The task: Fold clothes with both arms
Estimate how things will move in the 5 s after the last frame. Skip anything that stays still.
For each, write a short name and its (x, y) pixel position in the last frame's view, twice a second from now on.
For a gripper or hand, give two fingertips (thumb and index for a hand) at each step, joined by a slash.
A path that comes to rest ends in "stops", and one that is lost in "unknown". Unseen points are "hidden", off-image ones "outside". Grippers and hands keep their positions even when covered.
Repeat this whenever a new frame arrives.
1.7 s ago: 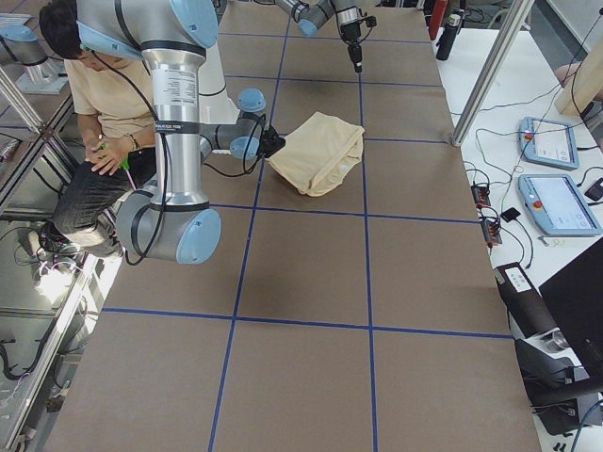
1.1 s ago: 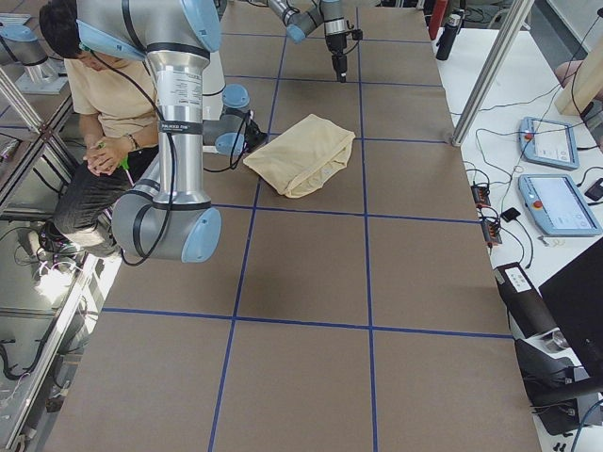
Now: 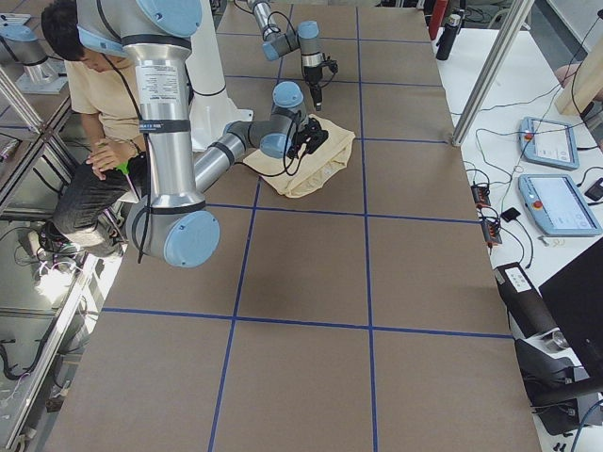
pale yellow shirt: (302, 155) (302, 155) (302, 155) (302, 155) (302, 155) (303, 155) (306, 154) (319, 145) (329, 139) (336, 135) (337, 135)
robot's left gripper: (317, 107)/(319, 111) (315, 111)/(317, 115) (314, 112)/(315, 115) (314, 113)/(315, 116) (314, 114)/(315, 117) (314, 115)/(315, 117) (318, 113)/(318, 113) (341, 103)/(341, 103) (377, 104)/(377, 104) (394, 94)/(396, 97) (386, 83)/(387, 86)
robot's right gripper: (314, 141)/(298, 157) (319, 144)/(303, 161) (320, 147)/(303, 163) (320, 149)/(304, 166) (320, 151)/(304, 168) (320, 152)/(304, 168) (321, 152)/(304, 169) (321, 151)/(305, 168) (326, 145)/(310, 162) (330, 135)/(316, 152) (313, 132)/(300, 149)

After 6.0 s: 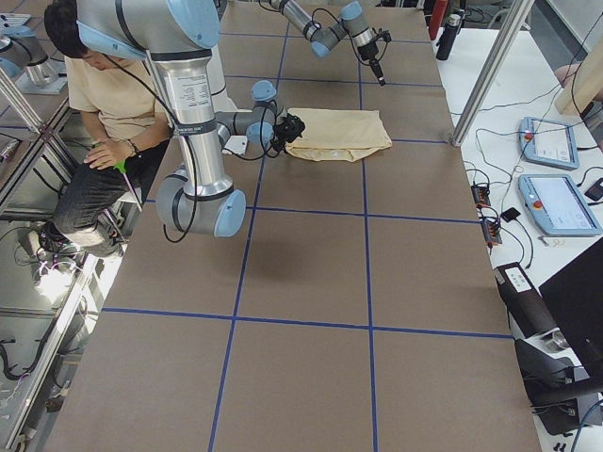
robot's left gripper: (382, 83)/(384, 86) (382, 84)/(384, 86) (382, 84)/(383, 86) (381, 84)/(383, 86) (357, 86)/(359, 86) (314, 94)/(318, 93) (288, 103)/(292, 103) (277, 108)/(282, 109) stops
robot's right gripper: (300, 138)/(286, 152) (296, 140)/(284, 152) (293, 143)/(287, 149) (290, 142)/(290, 143) (285, 142)/(284, 143) (277, 143)/(277, 144) stops

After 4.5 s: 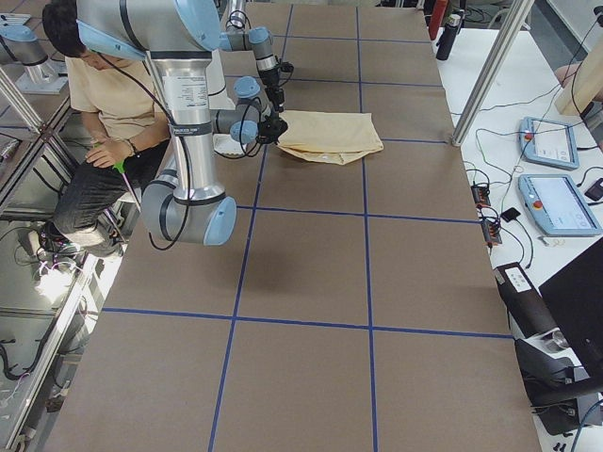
hand on the right: (95, 145)/(86, 158) (96, 143)/(87, 156) (96, 141)/(87, 155) (94, 142)/(86, 156) (93, 143)/(84, 157) (93, 144)/(85, 158) (93, 145)/(85, 159) (94, 141)/(88, 155) (96, 135)/(91, 149) (97, 129)/(95, 143) outside
robot's left gripper: (278, 111)/(282, 112) (279, 112)/(282, 113) (280, 112)/(283, 113) (281, 113)/(283, 114) (281, 112)/(282, 112) (276, 96)/(276, 96) (294, 86)/(294, 86) (324, 96)/(324, 96) (348, 100)/(348, 100) (357, 104)/(358, 104) (375, 99)/(378, 99)
robot's right gripper: (277, 143)/(277, 144) (277, 143)/(277, 144) (277, 143)/(277, 144) (277, 143)/(277, 144) (277, 142)/(277, 142) (271, 134)/(270, 134) (299, 127)/(298, 127) (335, 130)/(335, 131) (352, 137)/(352, 138) (362, 141)/(360, 142) (388, 139)/(379, 145)

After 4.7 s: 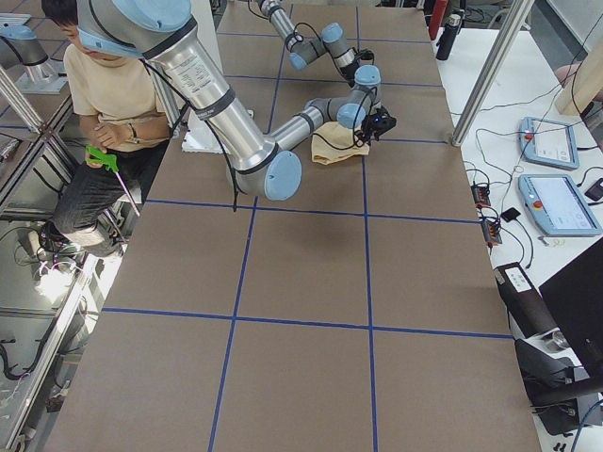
green-handled reaching stick: (118, 176) (120, 168) (122, 160) (124, 153) hidden hidden hidden hidden hidden hidden hidden
hand on the left: (103, 149)/(99, 165) (106, 144)/(106, 159) (110, 140)/(113, 153) (113, 137)/(119, 148) outside outside outside outside outside outside outside
hand on the right: (98, 126)/(96, 140) outside outside outside outside outside outside (123, 172)/(125, 183) (124, 176)/(126, 187) stops
robot's left gripper: (367, 102)/(369, 102) (376, 97)/(379, 98) (371, 77)/(372, 79) (371, 28)/(369, 31) outside outside outside outside outside stops
robot's right gripper: (376, 141)/(370, 145) (393, 134)/(378, 144) (394, 151)/(379, 169) (396, 203)/(387, 228) (376, 261)/(375, 293) (365, 259)/(365, 291) (362, 251)/(363, 282) (360, 252)/(361, 282) (357, 253)/(357, 284) (358, 248)/(359, 279) (357, 243)/(359, 274)

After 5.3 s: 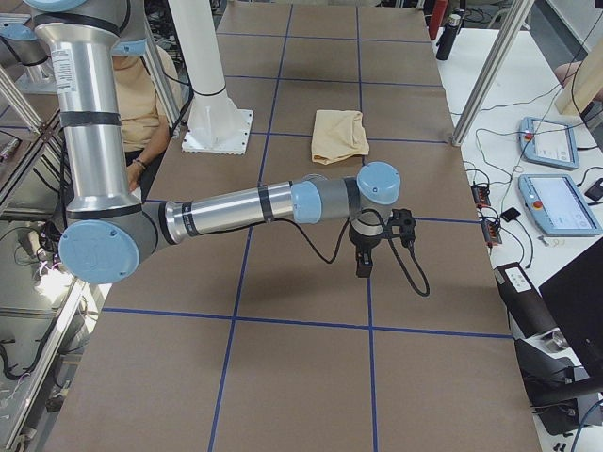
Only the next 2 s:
robot's right gripper: (358, 243)/(360, 273) (356, 243)/(358, 273) (353, 245)/(355, 276) (350, 250)/(351, 281) (349, 255)/(349, 286)

